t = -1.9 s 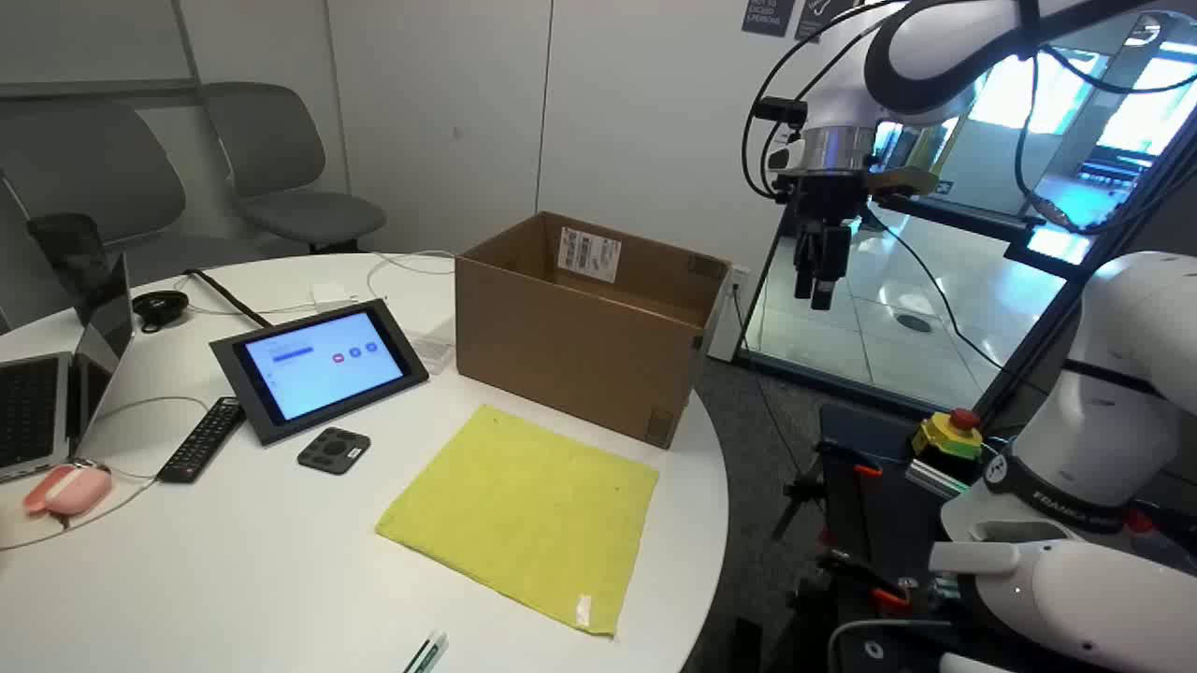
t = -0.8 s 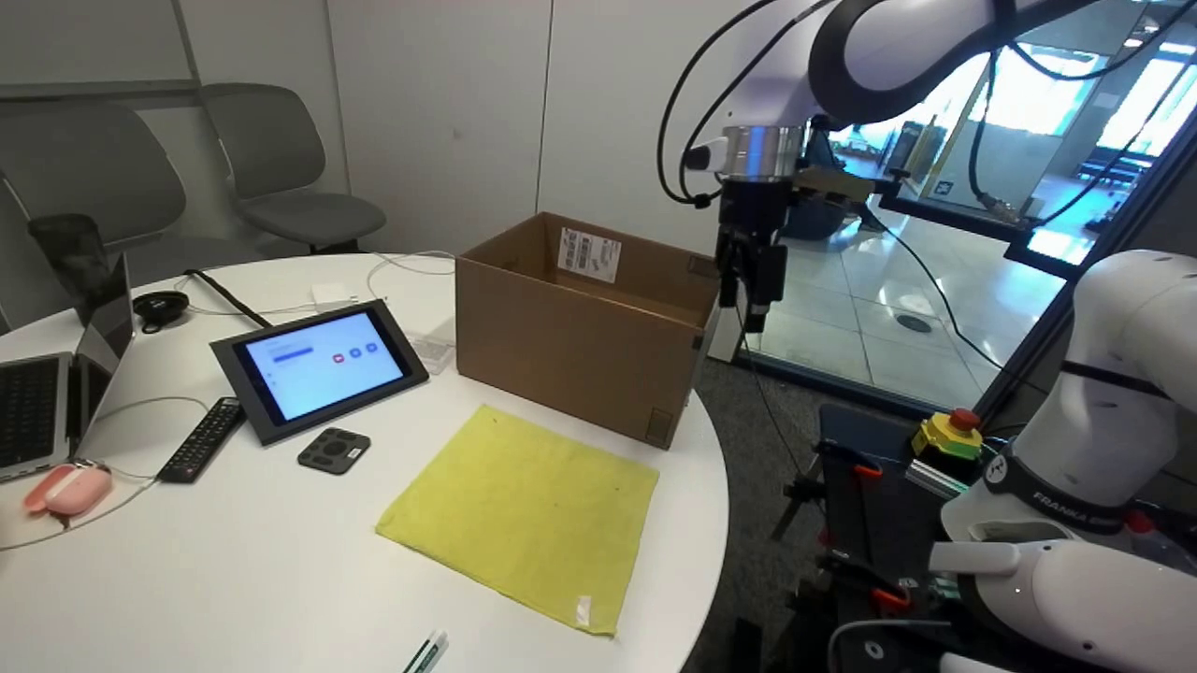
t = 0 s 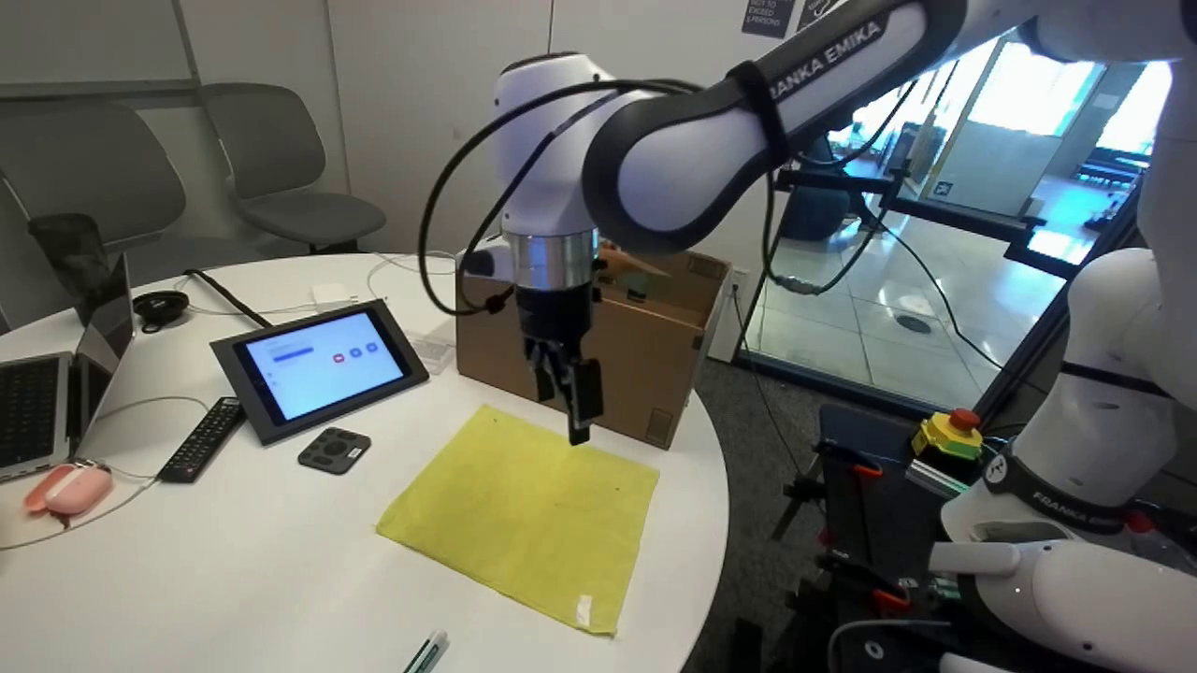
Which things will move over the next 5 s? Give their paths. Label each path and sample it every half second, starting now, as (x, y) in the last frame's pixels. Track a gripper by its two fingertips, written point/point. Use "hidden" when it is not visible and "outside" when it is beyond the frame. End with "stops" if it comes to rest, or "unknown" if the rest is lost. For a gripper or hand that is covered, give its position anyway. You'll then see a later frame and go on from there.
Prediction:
green and white marker: (421, 662) (421, 662) (421, 662) (421, 662) hidden hidden hidden (381, 660) (390, 614) (435, 536) (504, 495)
gripper: (547, 397)/(579, 437) (447, 480)/(489, 529) (387, 577)/(438, 629) (375, 633)/outside (382, 647)/outside (379, 655)/outside (383, 660)/outside (392, 653)/(402, 664) (395, 603)/(405, 611) (444, 527)/(454, 532) (508, 491)/(517, 495)

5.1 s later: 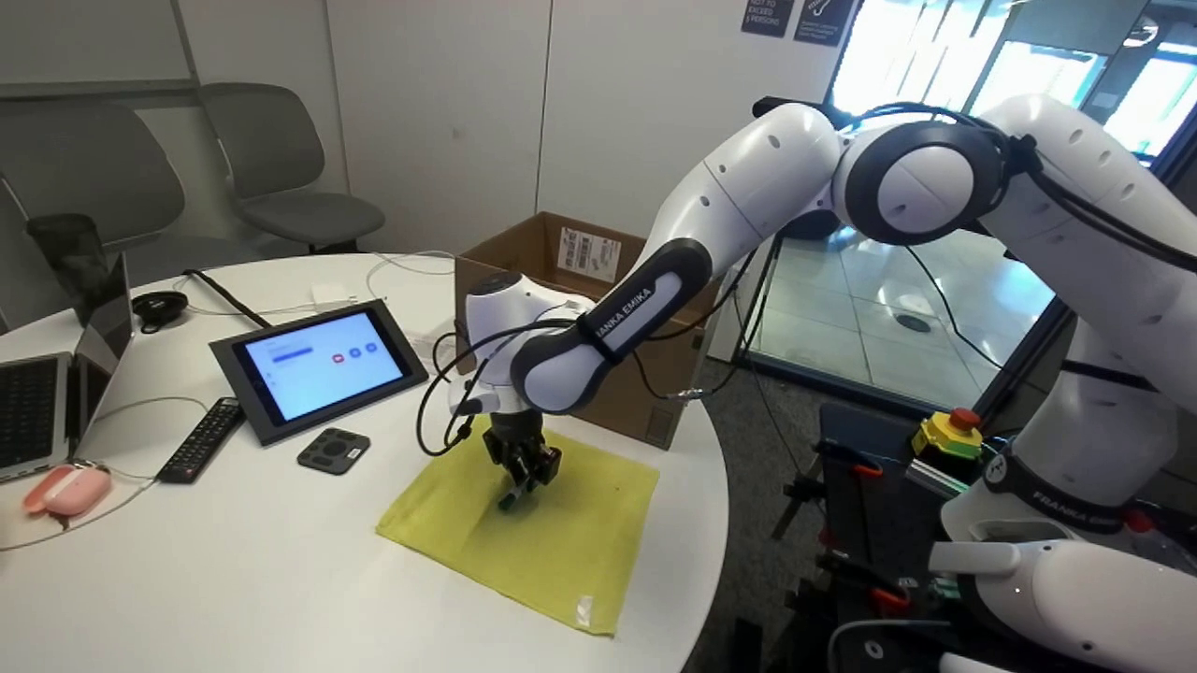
green and white marker: (522, 484) (535, 481) (537, 494) (538, 495) (540, 497) (541, 497) stops
gripper: (524, 484)/(533, 488) (536, 481)/(545, 485) (536, 489)/(545, 493) (533, 492)/(560, 503) (540, 469)/(587, 491) (586, 465)/(632, 487) (611, 465)/(656, 485) (611, 470)/(656, 490) (617, 475)/(645, 488) (625, 477)/(628, 479) (616, 470)/(620, 472)

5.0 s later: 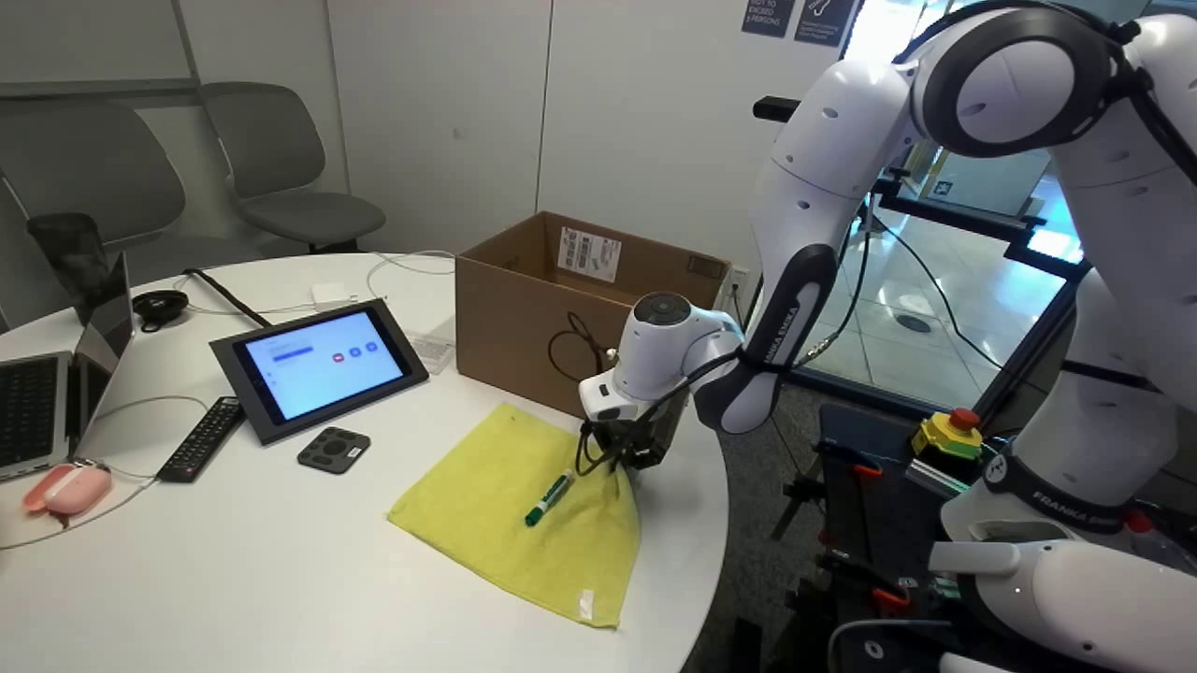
yellow cloth: (529, 510) (524, 510) (516, 505) (501, 494) stops
gripper: (616, 470)/(620, 472) (600, 462)/(603, 464) (564, 435)/(566, 436) (528, 402)/(528, 404) (504, 414)/(504, 416) (513, 422)/(510, 439) (524, 380)/(510, 421) (536, 370)/(515, 412) (560, 430)/(536, 474) (566, 486)/(535, 524) (568, 492)/(532, 520)

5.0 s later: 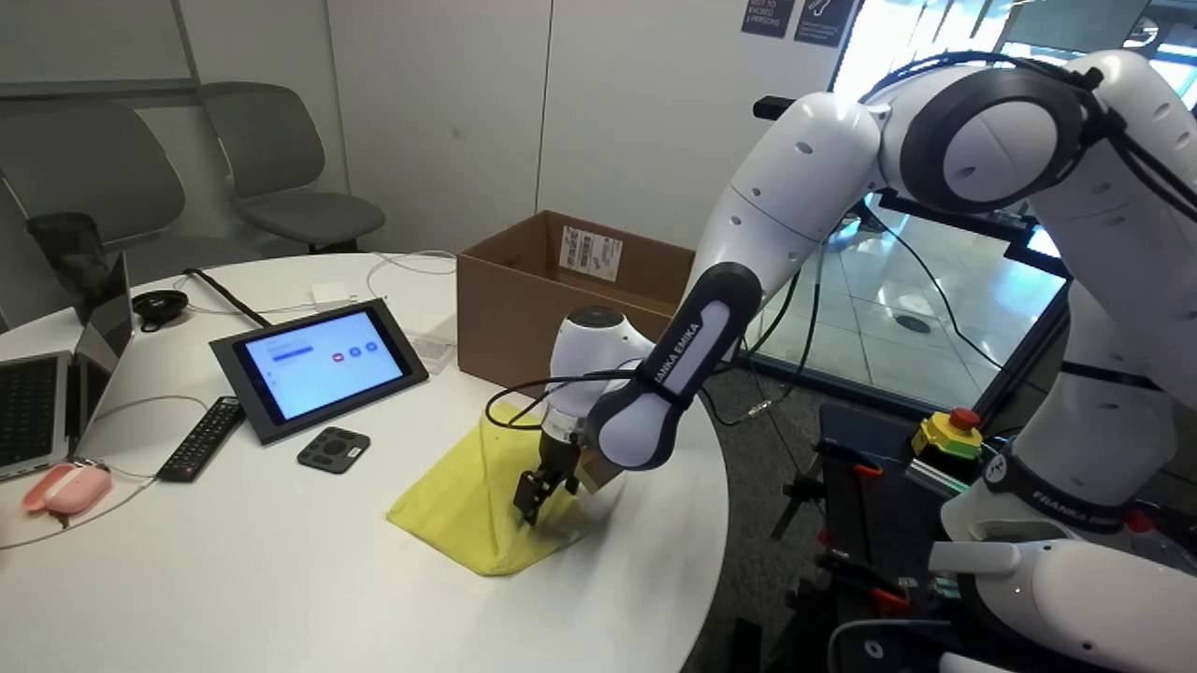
gripper: (568, 492)/(532, 520) (557, 501)/(534, 518) (539, 513)/(537, 515) (529, 506)/(525, 509) (489, 486)/(486, 489) (441, 491)/(438, 494) (436, 508)/(430, 517) (408, 471)/(379, 507) (390, 472)/(350, 522) (418, 507)/(385, 562) (448, 517)/(420, 573)

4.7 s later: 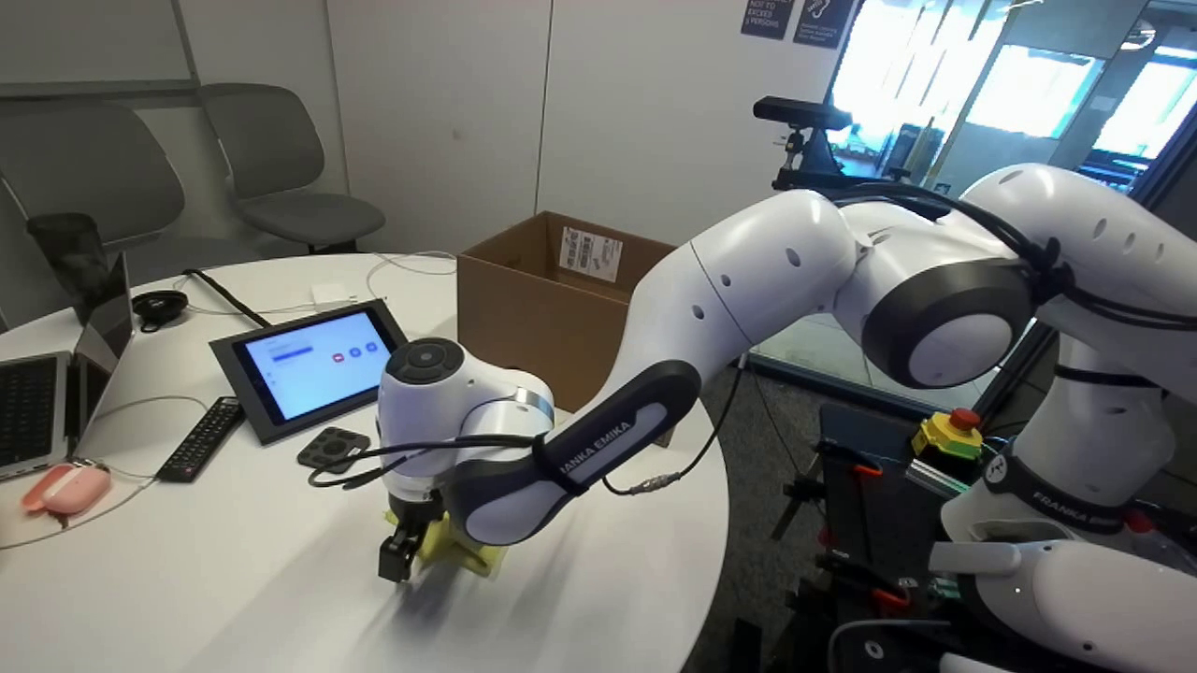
yellow cloth: (475, 488) (475, 488) (475, 488) (475, 488) (472, 489) (471, 488) (475, 478) (487, 463) (498, 459) stops
gripper: (434, 516)/(404, 571) (458, 514)/(430, 570) (479, 523)/(454, 580) (491, 527)/(465, 583) (483, 542)/(470, 568) (479, 548)/(477, 553) (485, 517)/(482, 522) (511, 465)/(508, 469) (543, 476)/(540, 479) (563, 480)/(554, 489) (569, 451)/(538, 478)

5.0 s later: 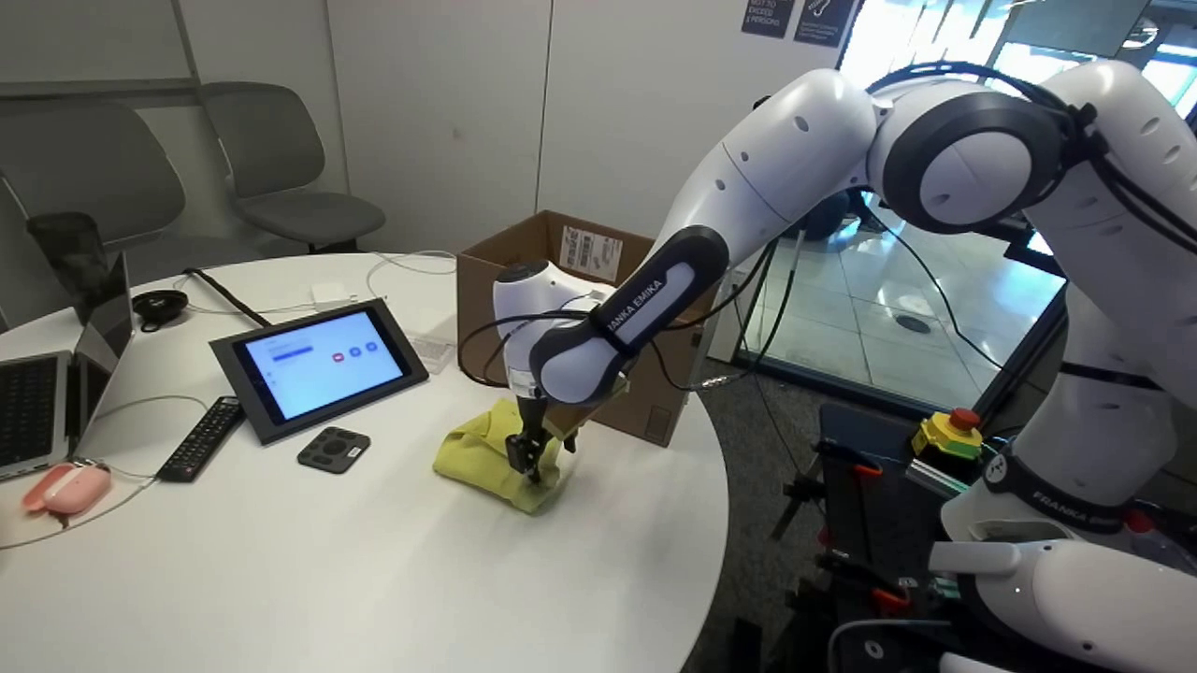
yellow cloth: (501, 456) (500, 456) (499, 456) (499, 455) (498, 456) (492, 469) (484, 492) (474, 521) stops
gripper: (569, 451)/(538, 478) (576, 422)/(537, 446) (578, 428)/(532, 438) (578, 439)/(532, 442) (574, 435)/(528, 436) (566, 452)/(518, 456) (553, 475)/(504, 485) (545, 494)/(495, 510) (549, 473)/(501, 487) (549, 456)/(502, 467) (549, 458)/(503, 470)

